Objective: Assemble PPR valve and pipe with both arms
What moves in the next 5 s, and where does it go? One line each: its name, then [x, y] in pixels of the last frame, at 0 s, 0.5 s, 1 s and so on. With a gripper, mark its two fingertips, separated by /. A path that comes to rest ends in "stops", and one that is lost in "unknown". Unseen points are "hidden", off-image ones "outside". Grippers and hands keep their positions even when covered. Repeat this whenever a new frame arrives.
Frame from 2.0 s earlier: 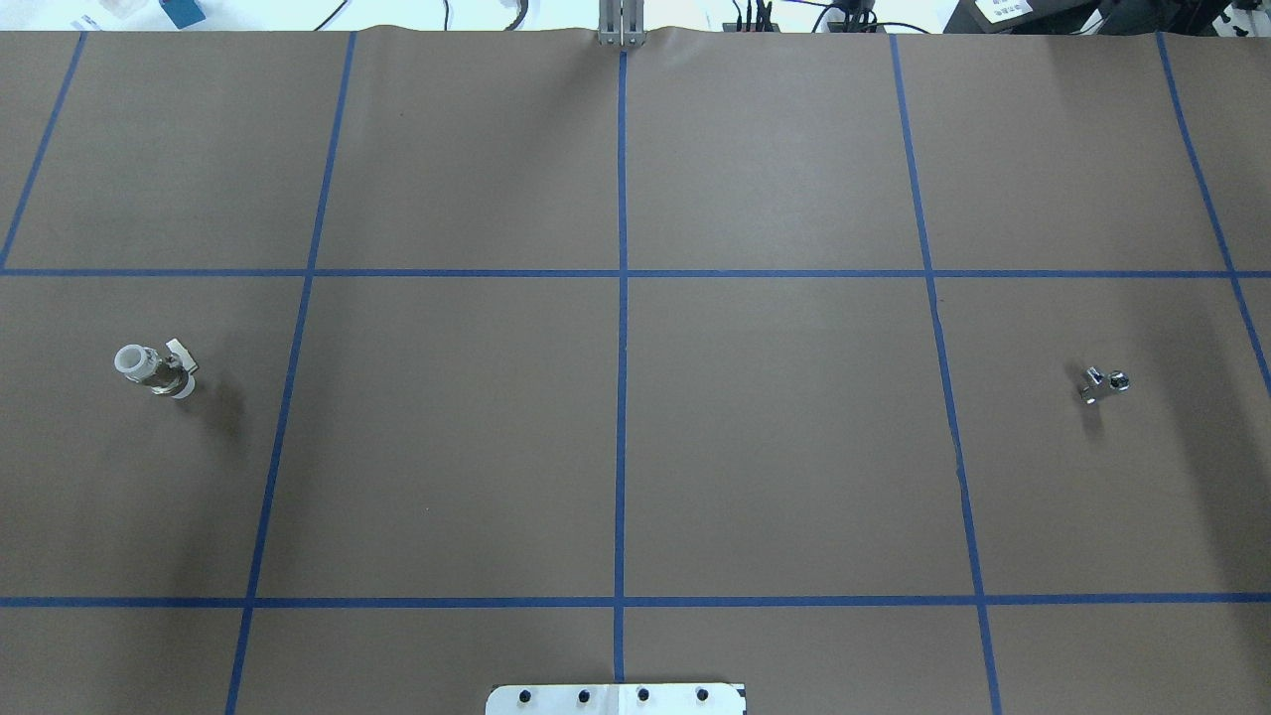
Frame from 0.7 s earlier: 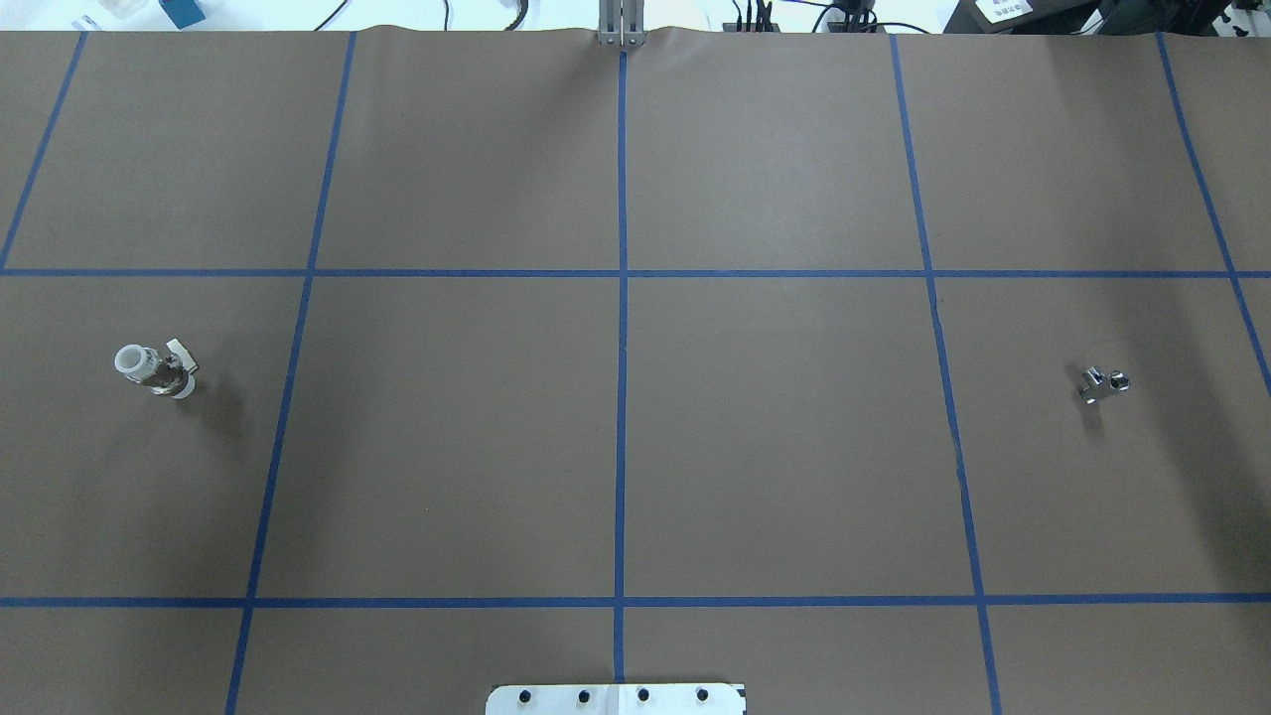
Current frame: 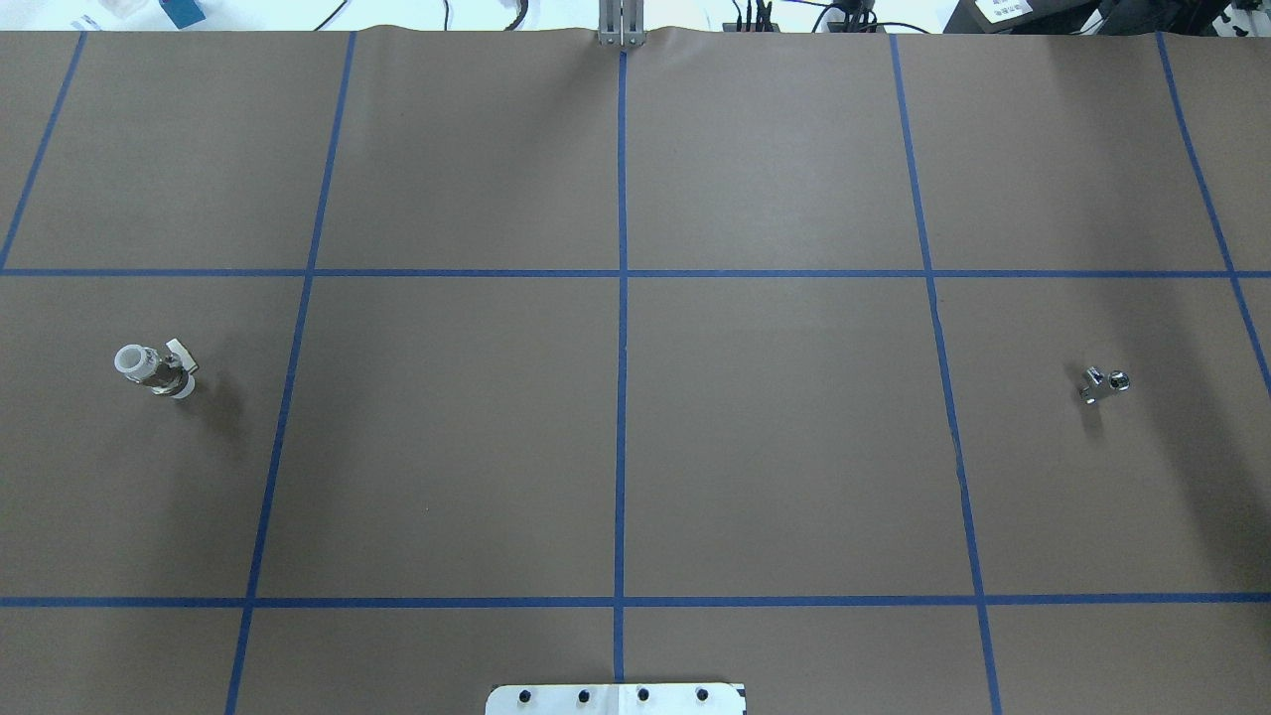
white PPR valve: [159, 369] [159, 369] [159, 369] [159, 369] [159, 369] [159, 369] [158, 369] [167, 358] [223, 327] [337, 287] [455, 307]
robot's left gripper: outside outside/[38, 211] [111, 275]/[170, 299] [118, 335]/[172, 367] [109, 350]/[162, 384] [120, 350]/[172, 381] [135, 355]/[171, 377] [143, 354]/[170, 370] [200, 319]/[232, 325] [315, 282]/[352, 279] [430, 307]/[470, 298]

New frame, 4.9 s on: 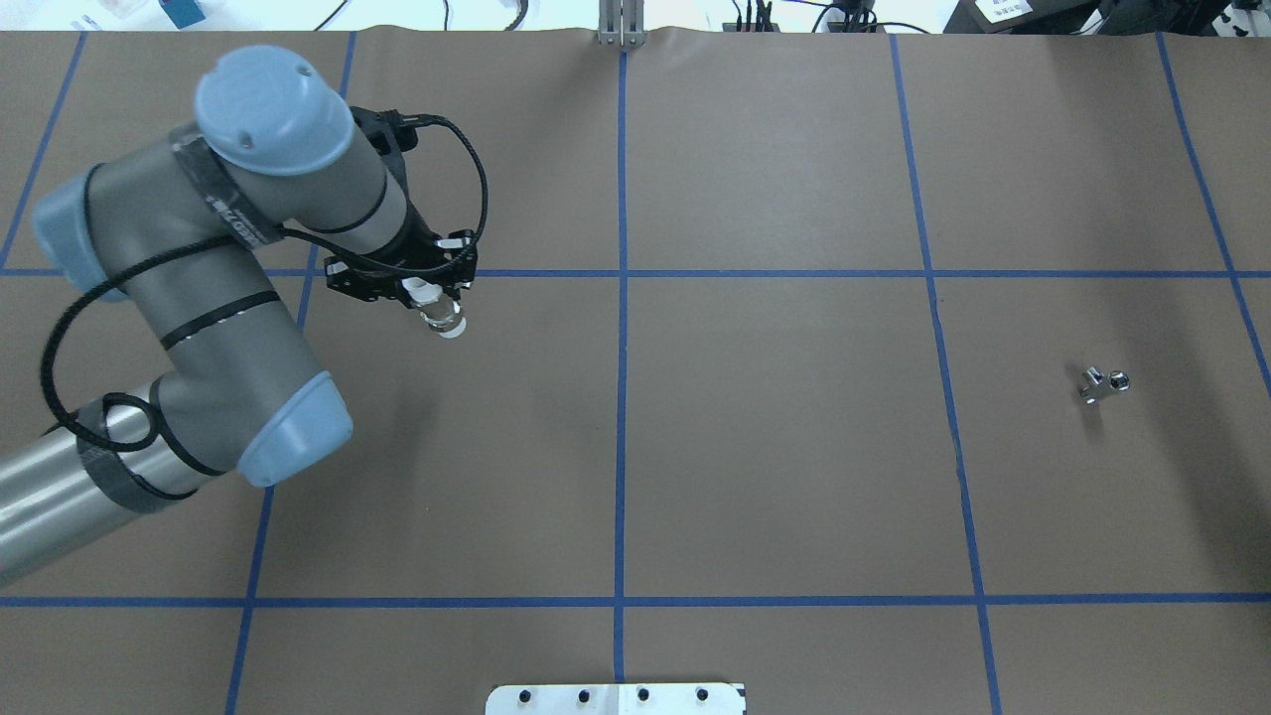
white PPR valve: [435, 304] [537, 324] [594, 350] [621, 367] stops
robot's left gripper: [411, 299]/[450, 292] [532, 318]/[569, 306] [599, 343]/[634, 330] [603, 368]/[638, 356] [598, 370]/[633, 358] [599, 369]/[637, 357] [595, 369]/[642, 354] [568, 357]/[649, 339] [389, 325]/[483, 330] [85, 237]/[175, 273] outside
robot's right gripper: outside outside outside outside outside outside outside outside outside outside [1225, 251]/outside

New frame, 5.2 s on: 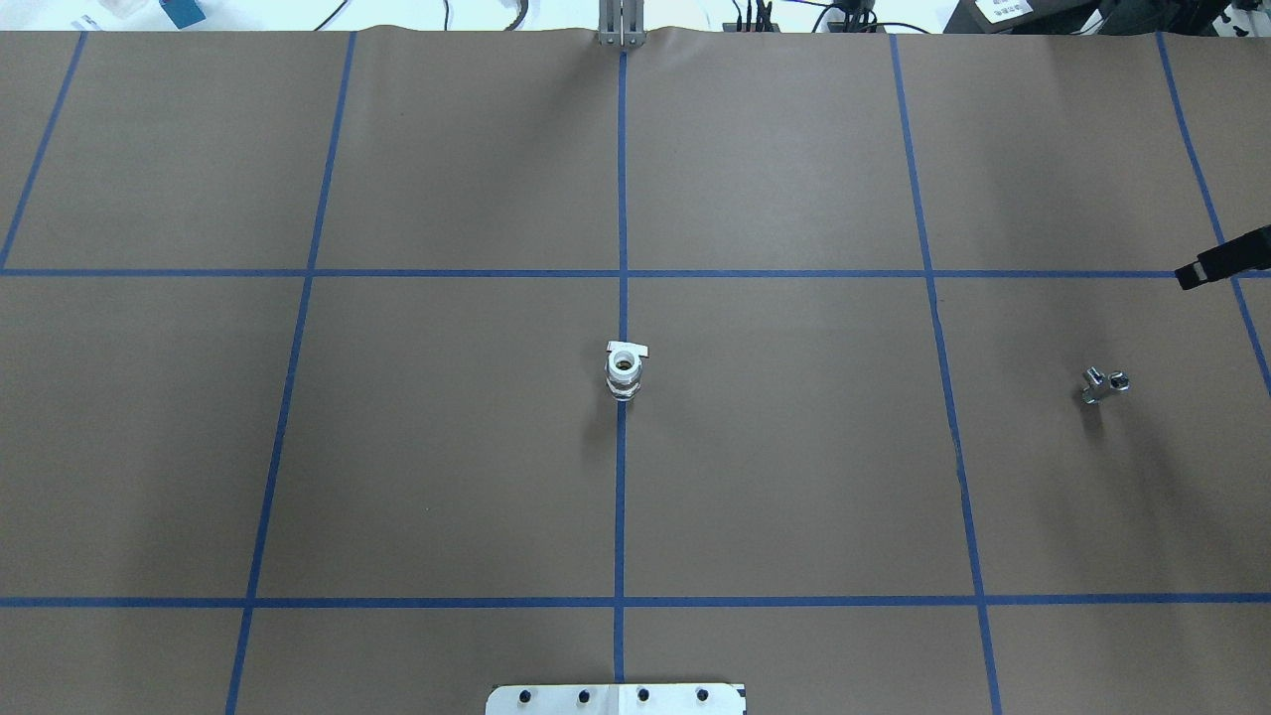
chrome pipe fitting: [1102, 383] [1102, 383] [1102, 383] [1102, 383] [1102, 383] [1102, 383] [1095, 380] [1087, 376] [1029, 330] [919, 262] [793, 260]
robot's right gripper: [1173, 279]/[1238, 259] [1110, 341]/[1171, 313] [1092, 369]/[1152, 339] [1087, 380]/[1144, 350] [1070, 390]/[1127, 363] [1083, 396]/[1123, 377] [1084, 395]/[1118, 379] [1080, 386]/[1097, 377] [1019, 338]/[1038, 331] [903, 257]/[928, 254] [773, 256]/[801, 259]

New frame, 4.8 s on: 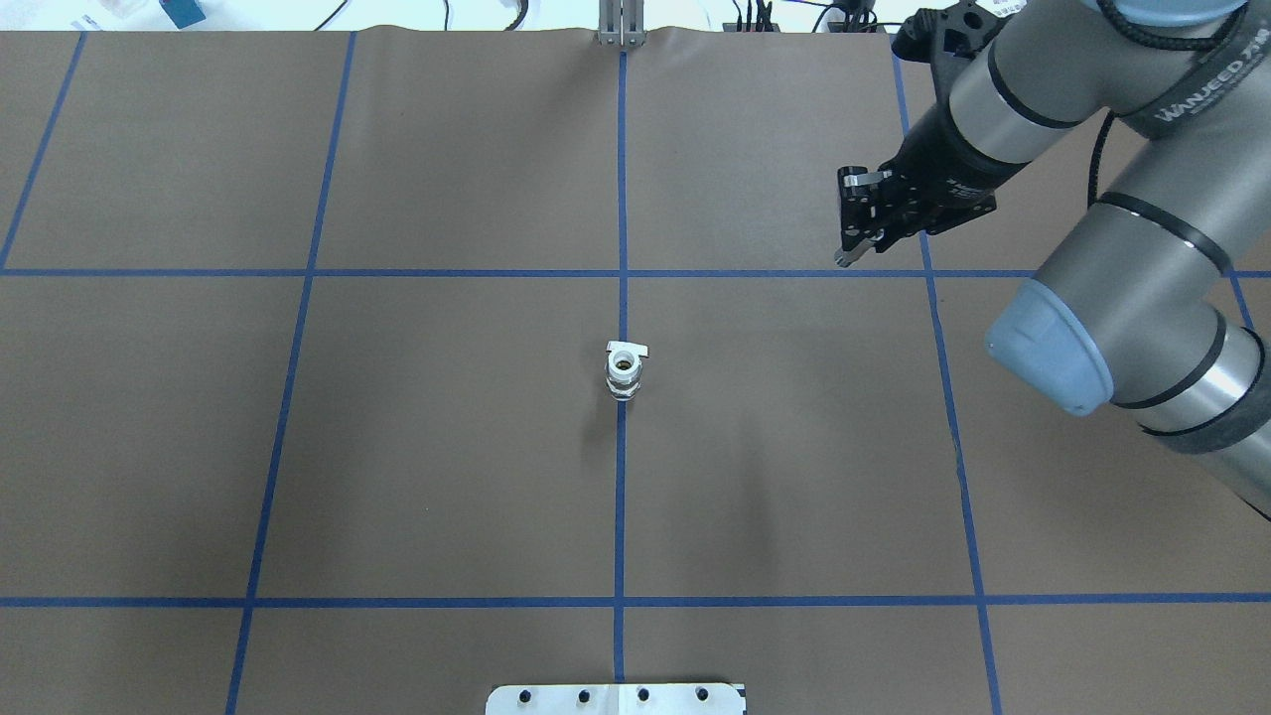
chrome pipe fitting: [856, 244] [726, 278] [639, 316] [631, 333] [624, 346] stops
robot's right gripper: [839, 245]/[866, 246] [703, 281]/[732, 286] [624, 315]/[652, 320] [610, 329]/[637, 333] [608, 342]/[635, 346] stops

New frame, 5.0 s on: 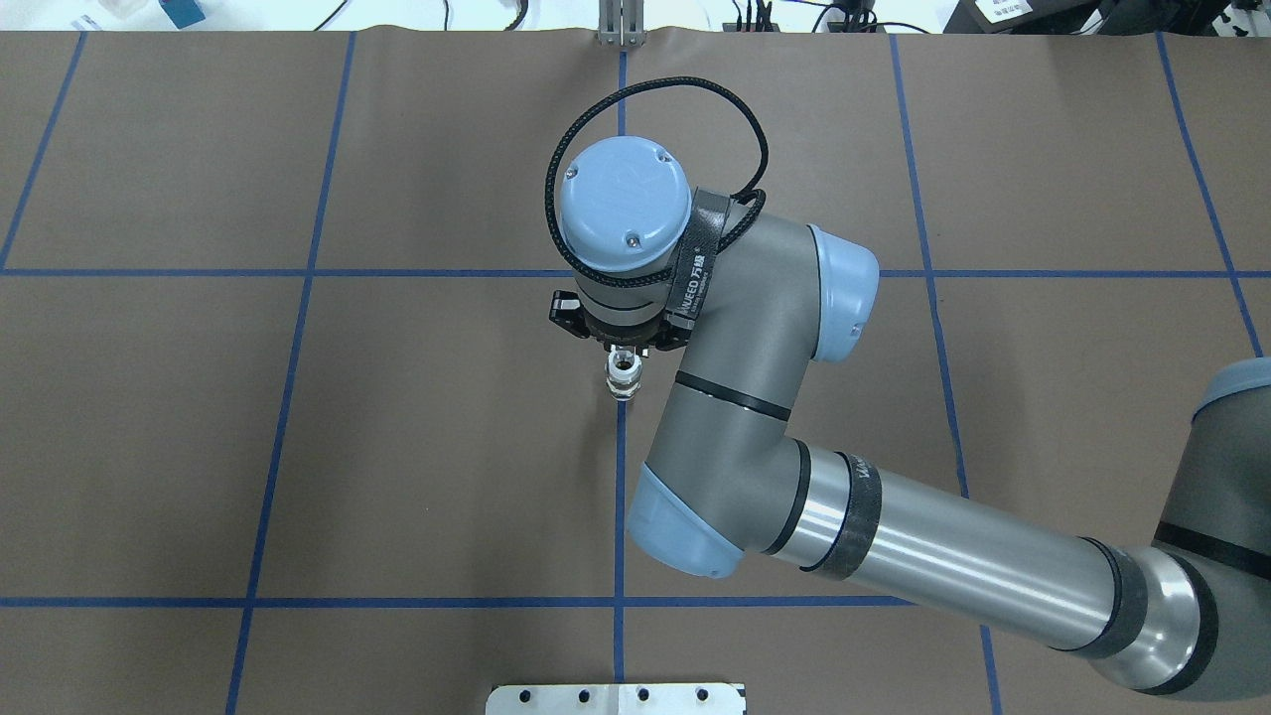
robot's right gripper: [608, 344]/[634, 347] [606, 344]/[632, 348] [608, 346]/[634, 350] [607, 353]/[632, 357] [606, 359]/[632, 363] [606, 361]/[632, 364] [606, 361]/[632, 364] [608, 360]/[633, 363] [597, 354]/[646, 361] [581, 332]/[663, 343] [653, 251]/[739, 262]

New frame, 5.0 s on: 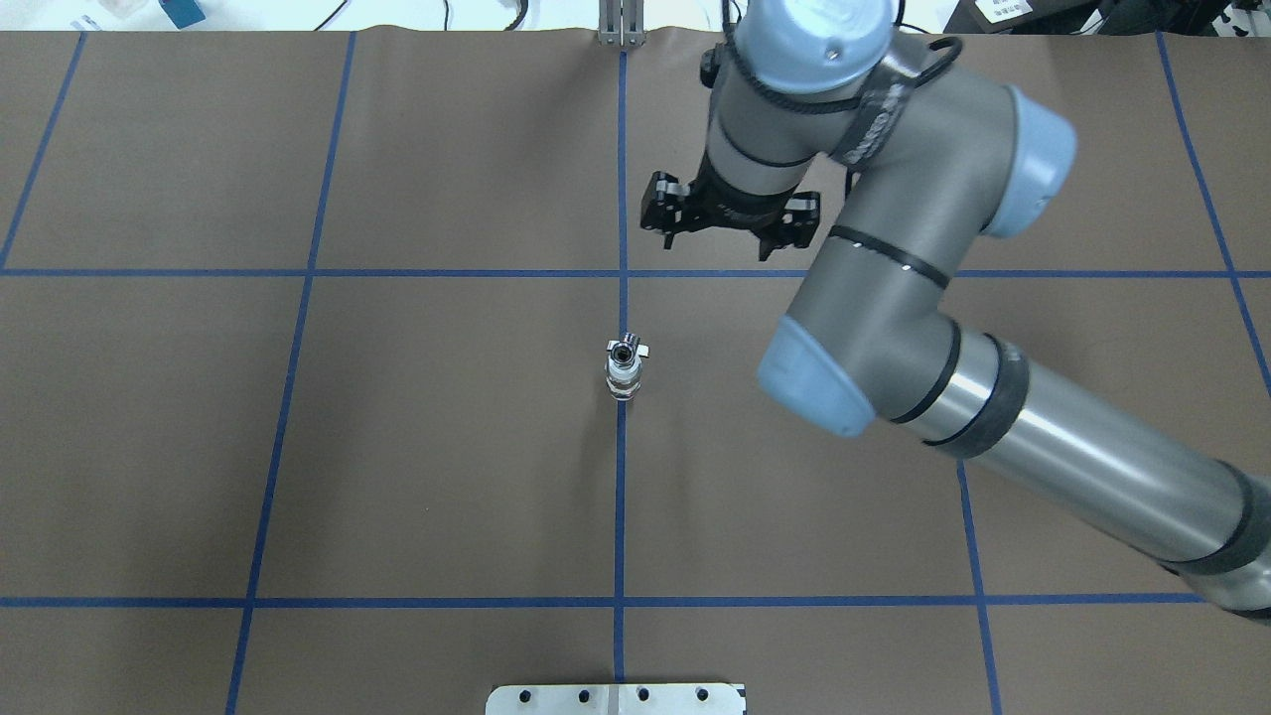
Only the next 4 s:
robot's right gripper: [671, 243]/[756, 253] [876, 181]/[960, 178] [1096, 202]/[1175, 182] outside outside outside stops

